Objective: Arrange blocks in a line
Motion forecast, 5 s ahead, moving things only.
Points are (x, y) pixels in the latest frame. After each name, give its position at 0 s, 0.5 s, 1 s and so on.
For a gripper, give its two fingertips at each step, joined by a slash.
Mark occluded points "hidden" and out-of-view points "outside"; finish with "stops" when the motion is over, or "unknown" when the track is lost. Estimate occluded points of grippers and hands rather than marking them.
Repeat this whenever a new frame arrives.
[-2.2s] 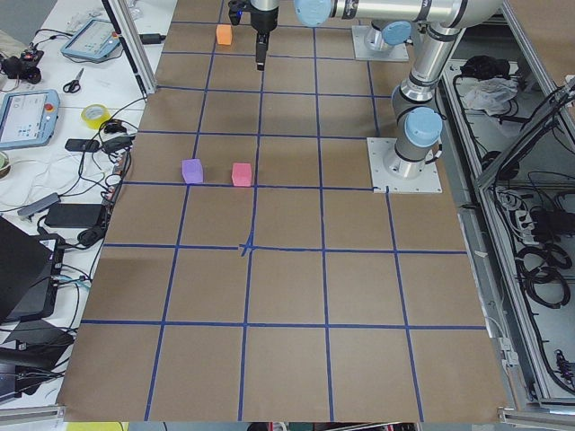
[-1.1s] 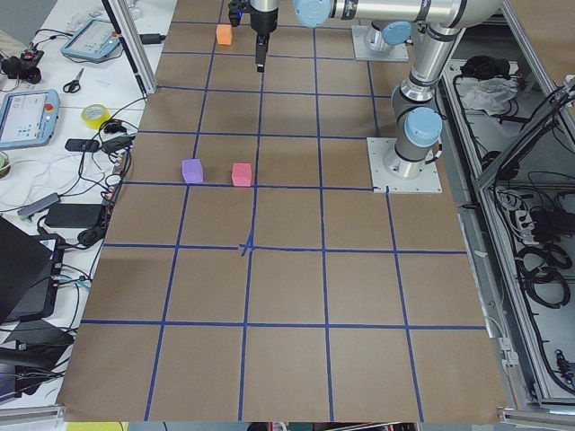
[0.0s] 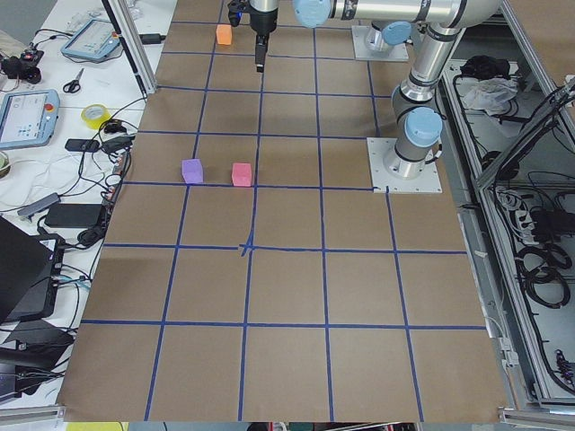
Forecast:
orange block: (224, 34) (224, 34) (224, 34) (224, 34) (224, 34) (224, 34) (224, 34) (224, 34) (224, 34) (223, 36) (217, 55)
robot's right gripper: outside outside outside outside outside (224, 20)/(227, 9) (221, 32)/(223, 21) (221, 35)/(223, 24) (222, 39)/(224, 29) (220, 38)/(221, 31) (209, 49)/(210, 42)

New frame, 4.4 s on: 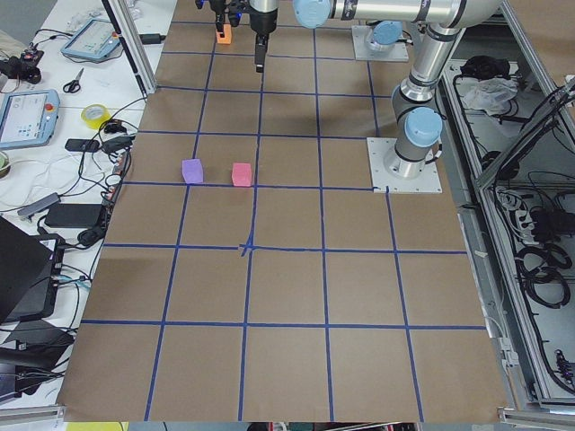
orange block: (224, 34) (218, 53) (212, 71) (212, 84) (214, 96) stops
robot's left gripper: (260, 73)/(262, 55) (260, 73)/(262, 55) (259, 73)/(262, 55) (259, 75)/(261, 57) (258, 76)/(261, 58) (258, 76)/(261, 58) (255, 76)/(258, 58) (238, 74)/(243, 55) (224, 83)/(230, 66) (212, 94)/(219, 78) (209, 103)/(215, 88)
robot's right gripper: (221, 38)/(222, 31) (210, 47)/(211, 40) (208, 73)/(210, 66) (209, 94)/(212, 86) (213, 99)/(214, 91) (212, 94)/(214, 81) (210, 45)/(213, 32) outside outside outside outside

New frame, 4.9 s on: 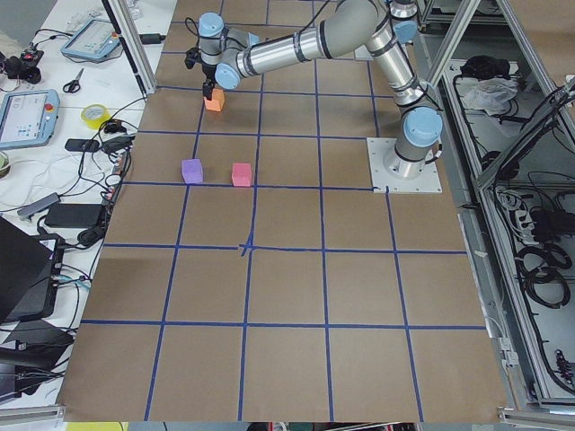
orange block: (214, 100) (211, 100) (209, 100) (206, 101) (206, 124) (207, 148) (210, 155) (212, 162) (214, 168) (215, 172) (216, 174)
robot's left gripper: (209, 100)/(216, 85) (210, 107)/(216, 92) (211, 104)/(214, 95) (204, 105)/(206, 96) (201, 128)/(202, 118) (206, 156)/(206, 145) (212, 168)/(212, 157) (211, 172)/(212, 160) (212, 174)/(213, 163) (213, 181)/(214, 169) (212, 180)/(214, 168)

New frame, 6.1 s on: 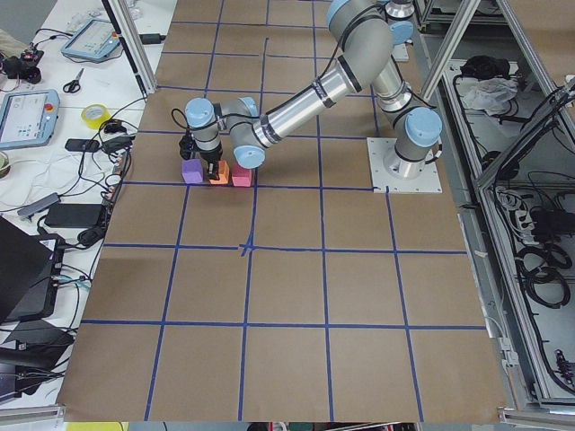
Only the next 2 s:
robot's left gripper: (216, 180)/(218, 168) (209, 182)/(211, 164) (207, 166)/(211, 148) (226, 109)/(232, 90) (257, 73)/(261, 55)

